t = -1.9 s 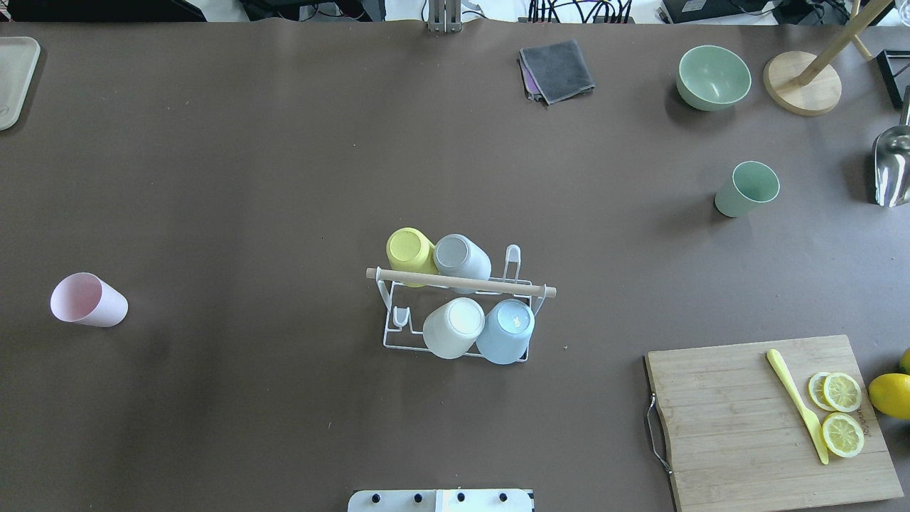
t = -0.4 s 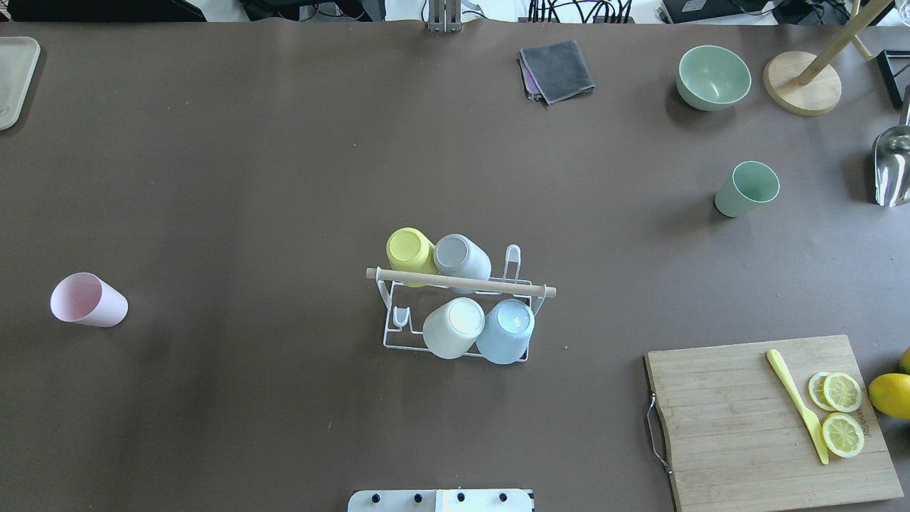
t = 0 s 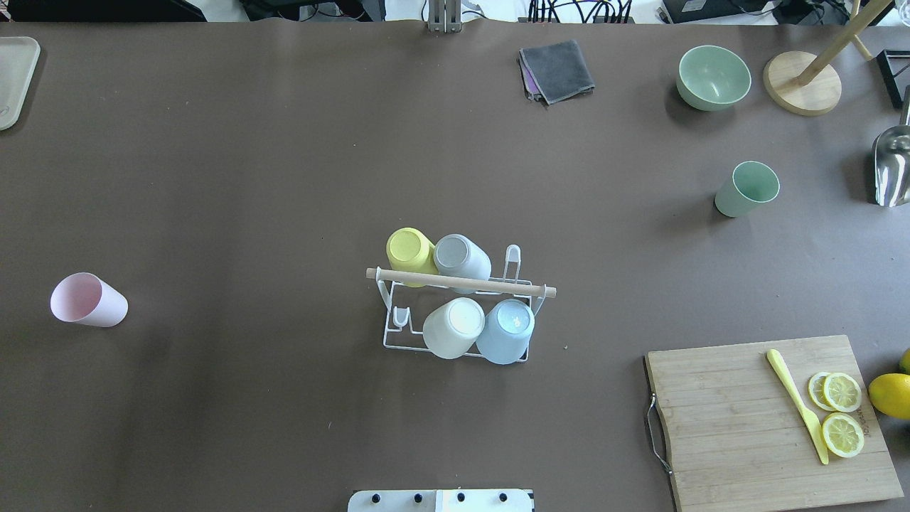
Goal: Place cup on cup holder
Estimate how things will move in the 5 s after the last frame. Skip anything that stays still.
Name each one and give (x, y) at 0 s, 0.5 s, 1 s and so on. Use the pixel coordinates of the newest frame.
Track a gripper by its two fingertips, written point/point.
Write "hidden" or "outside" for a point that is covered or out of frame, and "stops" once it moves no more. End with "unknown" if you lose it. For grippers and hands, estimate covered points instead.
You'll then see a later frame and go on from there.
robot's left gripper: outside outside outside outside outside outside (18, 134)/(39, 196) (84, 219)/(86, 279) (107, 271)/(101, 328) (111, 285)/(102, 341) (106, 280)/(97, 336)
robot's right gripper: outside outside outside outside outside outside outside outside outside (900, 130)/outside (839, 128)/(890, 100)

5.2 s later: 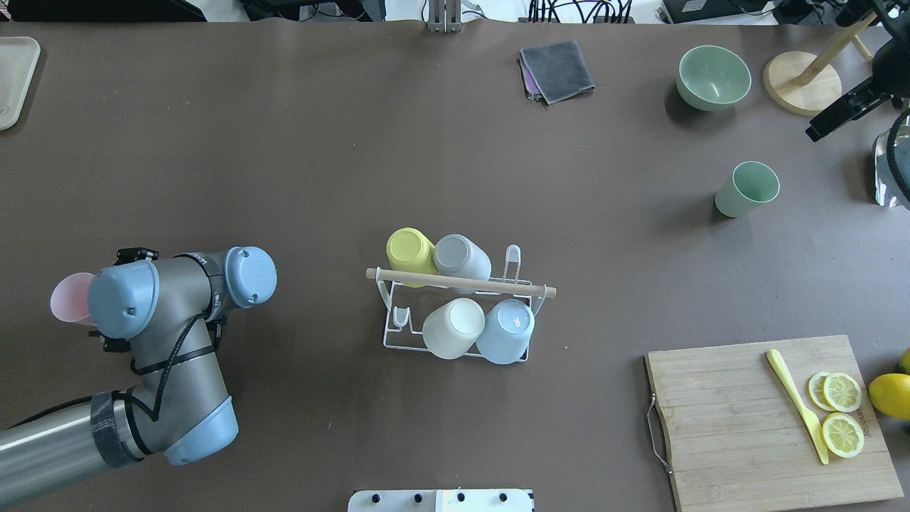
robot's left gripper: (105, 279)/(96, 334) (104, 281)/(95, 334) (99, 283)/(89, 336) (92, 286)/(82, 339) (85, 288)/(74, 340) (79, 284)/(69, 337) (75, 282)/(66, 333) (64, 280)/(56, 320) (45, 258)/(39, 299) (62, 195)/(63, 237) (79, 132)/(85, 178)
robot's right gripper: (816, 133)/(865, 103) (777, 149)/(824, 117) (746, 156)/(792, 120) (736, 167)/(780, 132) (725, 166)/(765, 130) (732, 168)/(763, 132) (720, 162)/(748, 123) (712, 172)/(738, 135) (716, 178)/(738, 140) (722, 189)/(743, 149) (722, 192)/(738, 151)

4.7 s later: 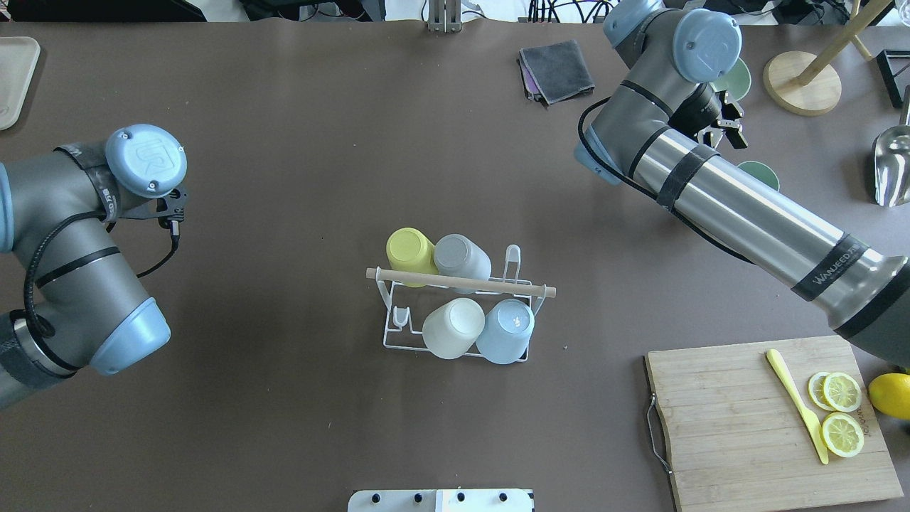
pink cup: hidden hidden hidden hidden hidden (334, 159) (359, 234) (387, 283) (402, 299) (401, 310) (395, 320)
green cup: (746, 189) (746, 189) (746, 189) (746, 189) (746, 189) (746, 189) (746, 189) (746, 189) (749, 190) (762, 186) (779, 179)
robot's left gripper: (76, 168)/(79, 211) (78, 116)/(87, 164) (90, 96)/(109, 146) (140, 88)/(165, 136) (232, 76)/(257, 123) (323, 115)/(344, 164) (389, 207)/(403, 261) (412, 259)/(420, 312) (433, 264)/(441, 317) (423, 285)/(428, 338) (425, 289)/(430, 341)
robot's right gripper: (721, 190)/(741, 150) (723, 195)/(736, 154) (725, 206)/(737, 165) (729, 211)/(740, 170) (735, 209)/(744, 167) (741, 212)/(747, 170) (746, 212)/(751, 170) (750, 214)/(755, 172) (751, 214)/(755, 176) (757, 210)/(759, 179) (787, 195)/(788, 161)

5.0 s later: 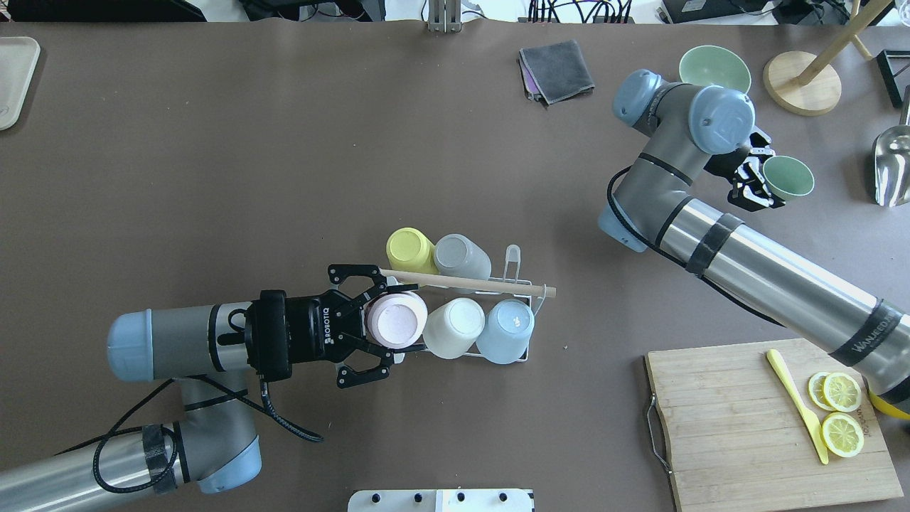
green cup: (779, 179) hidden hidden (679, 114) (633, 101) (603, 103) (589, 106) (584, 107) (569, 121) (546, 143) (534, 157)
robot's left gripper: (424, 289)/(430, 341) (425, 291)/(430, 342) (424, 292)/(429, 342) (424, 292)/(429, 342) (424, 292)/(429, 341) (422, 282)/(429, 349) (426, 280)/(433, 348) (430, 242)/(441, 310) (393, 175)/(410, 237) (322, 135)/(346, 190) (218, 147)/(249, 194)
robot's right gripper: (787, 197)/(788, 163) (763, 177)/(767, 143) (722, 154)/(729, 120) (670, 129)/(684, 99) (623, 117)/(642, 91) (594, 119)/(611, 93) (583, 125)/(600, 100) (574, 125)/(592, 101) (572, 129)/(588, 104) (529, 165)/(545, 137) (518, 175)/(533, 143)

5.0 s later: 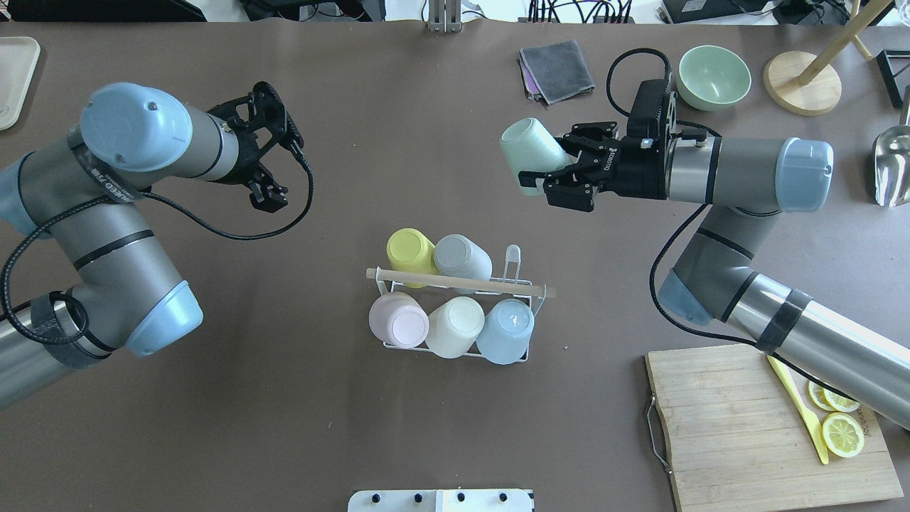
green cup: (535, 155) (522, 189) (513, 214) (511, 225) (512, 231) (518, 233) (519, 243) (515, 261) stops
robot's left gripper: (226, 146)/(256, 194) (123, 159)/(163, 201) outside/(48, 209) outside outside outside outside outside outside stops
robot's right gripper: (518, 174)/(533, 142) (506, 201)/(520, 166) (496, 236)/(509, 198) (498, 243)/(509, 204) (498, 252)/(509, 213) (503, 253)/(514, 213) (509, 254)/(520, 215) (513, 264)/(528, 209) (538, 254)/(549, 200) (610, 222)/(619, 176) (666, 203)/(686, 170)

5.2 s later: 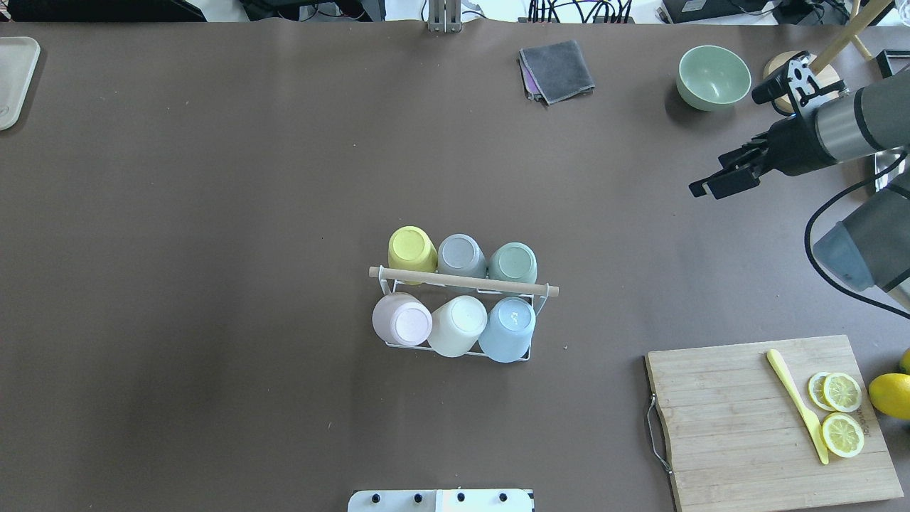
robot's right gripper: (696, 187)/(723, 162) (775, 165)/(818, 153) (873, 162)/outside outside outside outside outside outside outside outside outside

